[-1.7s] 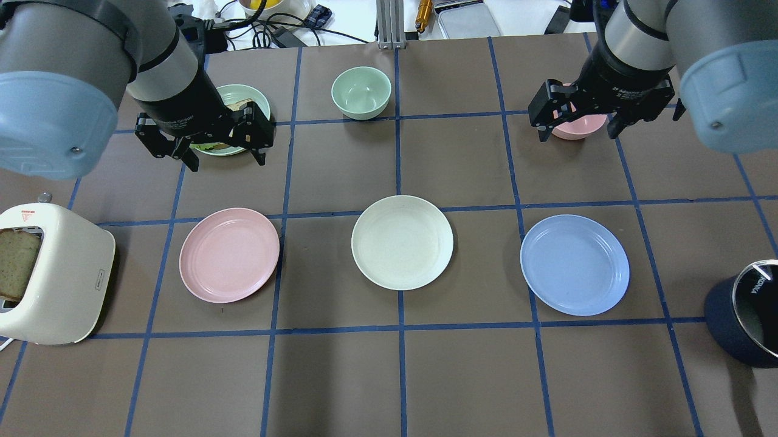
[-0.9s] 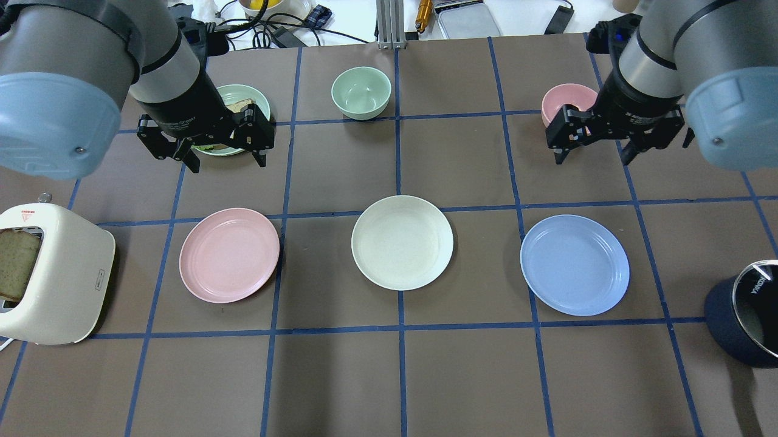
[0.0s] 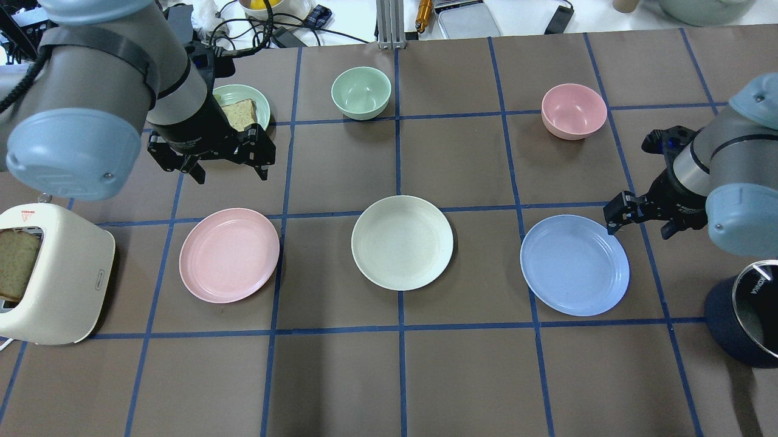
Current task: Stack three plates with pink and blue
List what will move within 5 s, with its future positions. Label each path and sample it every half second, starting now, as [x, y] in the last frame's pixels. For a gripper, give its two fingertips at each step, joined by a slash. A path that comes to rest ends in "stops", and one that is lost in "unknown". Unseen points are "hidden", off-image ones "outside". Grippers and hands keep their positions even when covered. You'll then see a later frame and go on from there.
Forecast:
pink plate: [230, 255] [230, 255] [230, 255] [230, 255] [230, 255] [230, 255] [230, 255] [230, 255] [229, 253] [228, 244] [255, 225]
blue plate: [575, 265] [575, 265] [575, 265] [575, 265] [575, 258] [575, 251] [577, 248] [578, 246] [579, 244] [583, 236] [588, 225]
robot's left gripper: [206, 179]/[263, 175] [226, 203]/[276, 201] [241, 228]/[279, 226] [252, 239]/[279, 237] [257, 240]/[282, 238] [262, 239]/[287, 237] [267, 240]/[288, 239] [272, 246]/[286, 245] [276, 246]/[282, 245] [270, 241]/[273, 241] [300, 218]/[302, 218]
robot's right gripper: [610, 230]/[660, 234] [609, 253]/[656, 255] [609, 260]/[649, 263] [614, 265]/[632, 267] [620, 261]/[623, 261] [625, 250]/[627, 250] [626, 247]/[628, 247] [628, 244]/[630, 244] [629, 243]/[631, 243] [633, 235]/[635, 235] [643, 222]/[645, 222]

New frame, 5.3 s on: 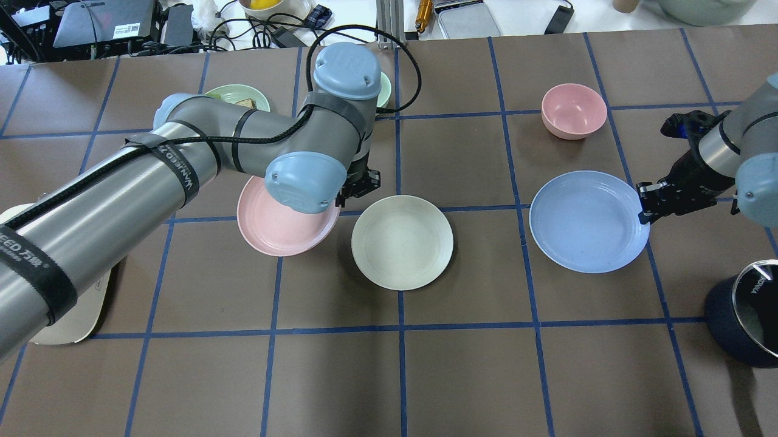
pink plate: [288, 210] [355, 204] [390, 212] [401, 225] [401, 231] [401, 235] [403, 240] stops
blue plate: [590, 221] [588, 220] [588, 220] [588, 221] [587, 222] [587, 222] [587, 222] [585, 222] [577, 222] [548, 219] [495, 214]
robot's left gripper: [336, 203]/[338, 203] [406, 198]/[408, 198] [450, 207]/[452, 207] [449, 224]/[451, 224] [448, 230]/[450, 230] [447, 232]/[449, 232] [448, 233]/[450, 233] [434, 229]/[463, 231] [420, 206]/[466, 210] [371, 154]/[422, 161] [313, 125]/[366, 135]
robot's right gripper: [642, 220]/[645, 220] [641, 218]/[644, 219] [641, 219]/[643, 219] [640, 220]/[642, 220] [639, 221]/[642, 221] [639, 221]/[641, 221] [639, 221]/[641, 221] [639, 221]/[641, 221] [628, 222]/[631, 222] [601, 219]/[603, 219] [547, 219]/[550, 219]

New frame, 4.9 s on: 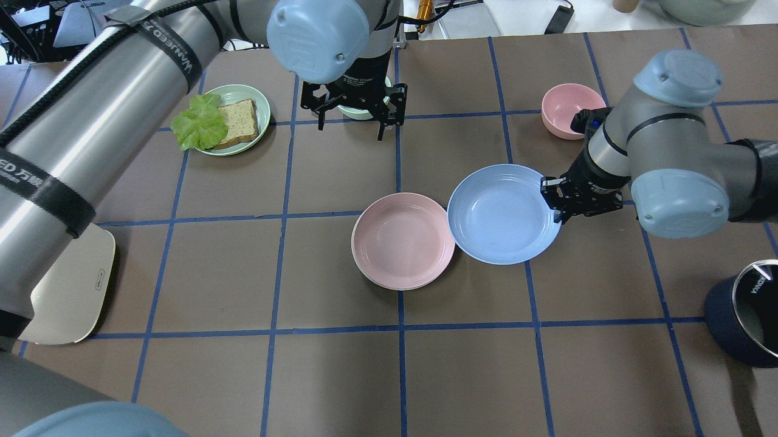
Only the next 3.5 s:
blue plate: [504, 214] [453, 217] [425, 223] [416, 230] [408, 237] stops
robot's left gripper: [323, 127]/[376, 136] [267, 124]/[320, 137] [221, 134]/[275, 147] [200, 144]/[254, 154] [187, 141]/[244, 150] [174, 135]/[233, 143] [166, 133]/[227, 140] [152, 132]/[213, 137]
robot's right gripper: [557, 218]/[560, 219] [507, 222]/[509, 223] [472, 232]/[474, 233] [462, 238]/[465, 239] [454, 210]/[491, 219] [499, 152]/[554, 153] [519, 129]/[580, 130] [526, 125]/[589, 125]

